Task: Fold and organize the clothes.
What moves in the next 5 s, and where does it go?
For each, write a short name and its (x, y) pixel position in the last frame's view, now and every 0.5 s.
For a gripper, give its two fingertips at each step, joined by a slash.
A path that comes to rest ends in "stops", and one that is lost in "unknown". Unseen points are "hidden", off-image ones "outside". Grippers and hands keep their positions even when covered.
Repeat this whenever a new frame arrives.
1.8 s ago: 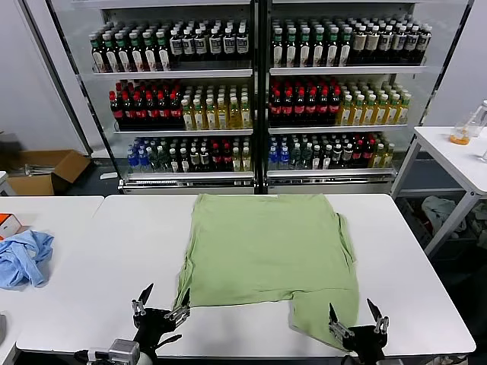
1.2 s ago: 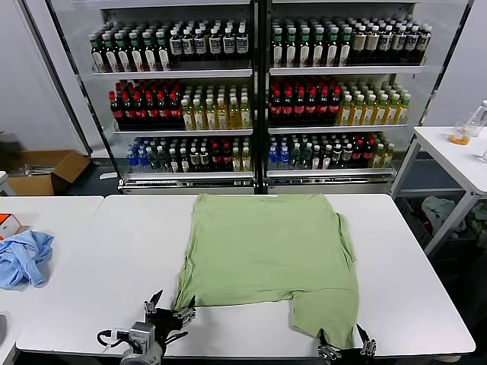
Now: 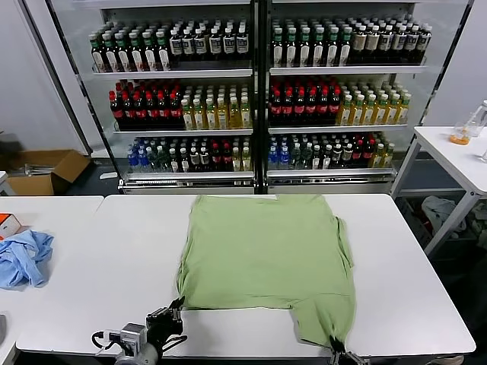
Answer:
light green polo shirt: (266, 259) (264, 251) (263, 243) (263, 238) (261, 237) (261, 237) (261, 237) (261, 237) (261, 237) (266, 246) (267, 263)
robot's left gripper: (182, 295)/(183, 295) (172, 279)/(174, 279) (174, 268)/(175, 268) (182, 253)/(183, 253) (188, 246)/(189, 246) (187, 246)/(195, 248) (173, 253)/(197, 255) (176, 259)/(197, 261) (187, 262)/(192, 263) (187, 272)/(189, 272) (183, 295)/(185, 295)
robot's right gripper: (337, 321)/(334, 322) (355, 286)/(353, 286) (349, 253)/(346, 253) (339, 232)/(337, 232) (331, 228)/(329, 228) (329, 228)/(319, 232) (353, 249)/(325, 255) (347, 266)/(325, 269) (337, 272)/(331, 273) (346, 282)/(343, 282) (356, 300)/(353, 301)

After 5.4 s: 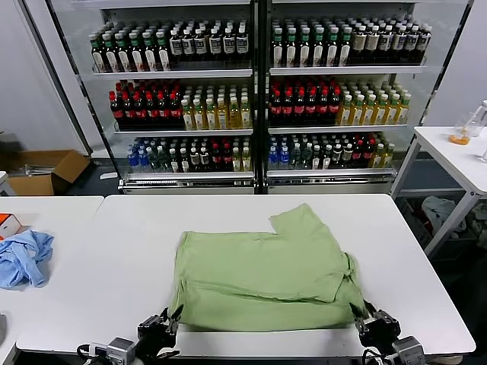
light green polo shirt: (269, 277) (269, 277) (269, 277) (269, 277) (269, 277) (269, 277) (269, 277) (269, 278) (269, 278) (269, 287) (269, 293)
robot's left gripper: (173, 304)/(181, 306) (152, 281)/(178, 286) (164, 248)/(191, 252) (173, 231)/(199, 235) (177, 232)/(201, 236) (189, 236)/(199, 237) (194, 235)/(196, 235) (191, 231)/(193, 232) (186, 237)/(188, 238) (187, 260)/(189, 260) (186, 270)/(190, 271)
robot's right gripper: (367, 291)/(351, 297) (367, 252)/(336, 260) (342, 223)/(315, 228) (325, 207)/(300, 211) (323, 213)/(300, 215) (315, 218)/(303, 218) (306, 215)/(304, 215) (314, 208)/(312, 208) (334, 221)/(332, 221) (351, 252)/(350, 252) (356, 271)/(350, 272)

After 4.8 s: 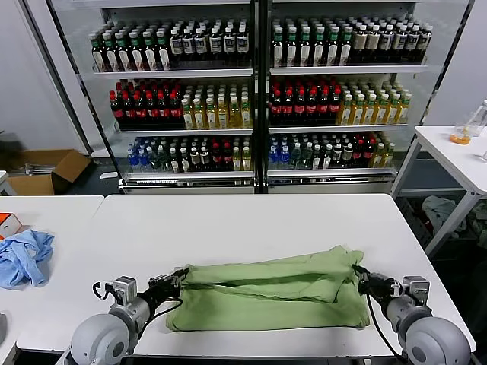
light green polo shirt: (269, 293) (269, 293) (269, 293) (245, 292) (217, 292) (186, 289) (205, 287) (220, 287) stops
robot's left gripper: (187, 270)/(189, 270) (179, 267)/(194, 270) (170, 280)/(198, 282) (181, 286)/(193, 287) (157, 285)/(159, 285) (104, 261)/(106, 260) (171, 253)/(173, 252) (224, 252)/(225, 251) (250, 263)/(260, 259) (195, 264)/(218, 258) (173, 273)/(199, 269)
robot's right gripper: (355, 269)/(353, 269) (362, 271)/(345, 272) (370, 273)/(339, 275) (370, 270)/(340, 273) (371, 266)/(340, 268) (366, 265)/(335, 268) (361, 265)/(330, 269) stops

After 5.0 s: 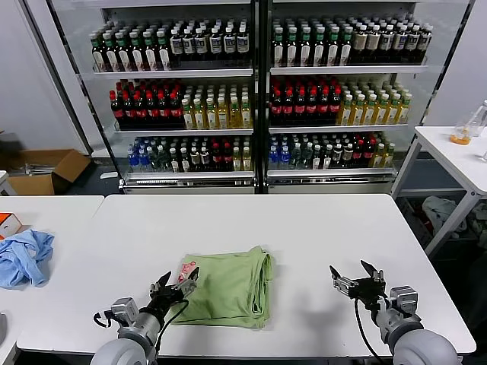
light green polo shirt: (224, 289) (224, 289) (224, 289) (203, 287) (130, 272) (125, 261) (185, 268) (222, 272) (225, 275) stops
robot's left gripper: (173, 272)/(199, 268) (181, 280)/(201, 277) (193, 279)/(197, 278) (183, 274)/(184, 273) (94, 235)/(95, 234) (150, 250)/(152, 249) (242, 279)/(245, 279) (264, 251)/(277, 254) (215, 240)/(242, 240) (175, 244)/(202, 241) (165, 248)/(193, 245)
robot's right gripper: (361, 263)/(331, 267) (363, 262)/(333, 266) (365, 260)/(335, 264) (364, 257)/(334, 261) (362, 253)/(331, 257) (363, 251)/(332, 256) (365, 250)/(334, 254) (356, 253)/(326, 256) (316, 259)/(289, 260) (276, 258)/(251, 258) (264, 252)/(254, 252)

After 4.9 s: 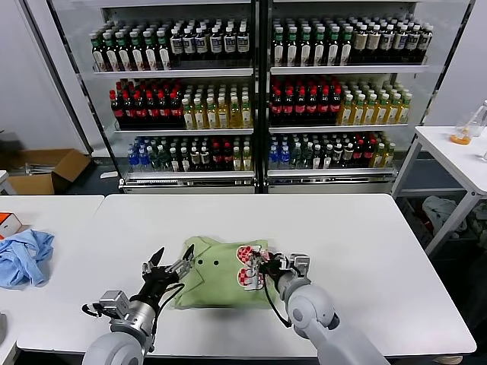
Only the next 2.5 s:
light green polo shirt: (226, 275) (234, 268) (272, 252) stops
robot's right gripper: (265, 253)/(252, 253) (268, 246)/(265, 246) (302, 226)/(299, 227) (335, 215)/(316, 219) (371, 226)/(338, 231) (376, 240)/(342, 243)

